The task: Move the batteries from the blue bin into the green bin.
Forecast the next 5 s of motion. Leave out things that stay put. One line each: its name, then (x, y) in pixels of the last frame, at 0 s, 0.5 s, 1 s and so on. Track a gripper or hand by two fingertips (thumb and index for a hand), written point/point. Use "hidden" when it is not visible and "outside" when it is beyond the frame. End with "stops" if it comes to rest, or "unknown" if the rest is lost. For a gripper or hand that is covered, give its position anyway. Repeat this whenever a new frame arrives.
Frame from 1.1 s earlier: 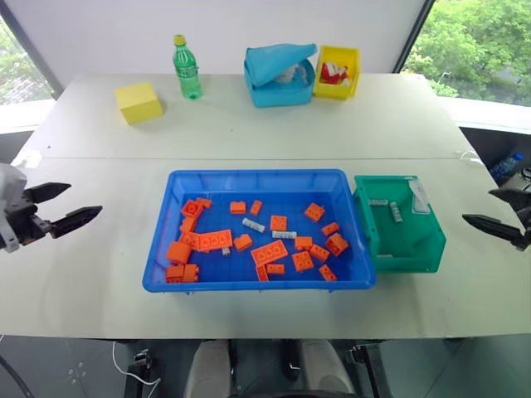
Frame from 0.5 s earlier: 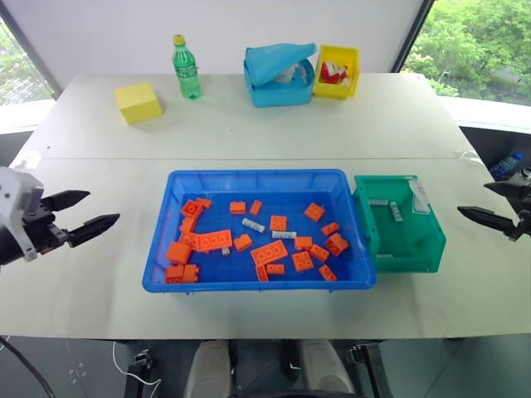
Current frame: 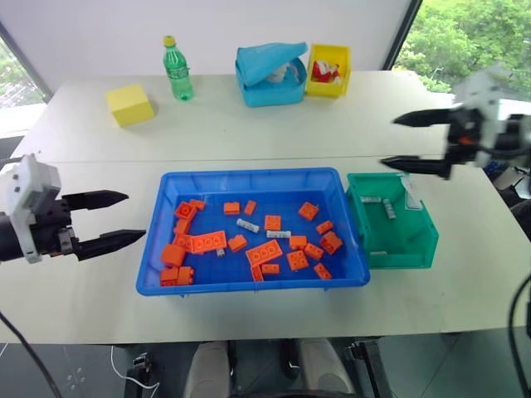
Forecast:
gray battery: (219, 245) (222, 242) (222, 242) (219, 237) (217, 237) (214, 237) (217, 235) (229, 213) (286, 206) (370, 220) hidden
long orange brick: (209, 242) (212, 239) (212, 239) (196, 225) (191, 225) (190, 228) (191, 227) (193, 227) stops
left gripper: (129, 197)/(147, 231) (139, 238)/(146, 284) (140, 231)/(151, 275) (139, 221)/(151, 263) (145, 213)/(157, 254) (149, 215)/(160, 255) (147, 214)/(158, 255) (153, 210)/(165, 251) (167, 202)/(179, 242) (184, 194)/(195, 232) (195, 195)/(204, 237)
right gripper: (392, 121)/(379, 161) (231, 201)/(233, 242) (217, 222)/(213, 254) (204, 211)/(196, 233) (199, 207)/(193, 231) (222, 215)/(222, 244) (214, 219)/(215, 248) (228, 200)/(226, 228) (286, 175)/(276, 204) (367, 159)/(346, 190) (296, 178)/(284, 204)

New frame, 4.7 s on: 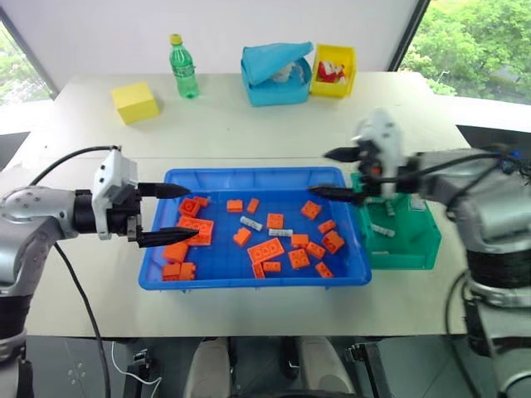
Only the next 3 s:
gray battery: (382, 231) hidden hidden (392, 251) (386, 248) stops
gray battery: (251, 223) (252, 223) (254, 222) (332, 200) (388, 205) hidden hidden
square orange brick: (275, 221) (277, 221) (280, 221) (284, 221) (281, 221) (280, 221) (280, 209)
left gripper: (191, 192)/(200, 231) (199, 198)/(207, 240) (203, 198)/(211, 241) (212, 193)/(220, 235) (221, 188)/(226, 229) stops
right gripper: (324, 154)/(307, 189) (278, 193)/(268, 214) (257, 213)/(253, 224) (335, 196)/(329, 204) (382, 172)/(370, 188) (329, 195)/(319, 216) (291, 220)/(287, 233)
human hand: outside outside outside outside (516, 144)/(503, 141) outside (513, 156)/(508, 149)

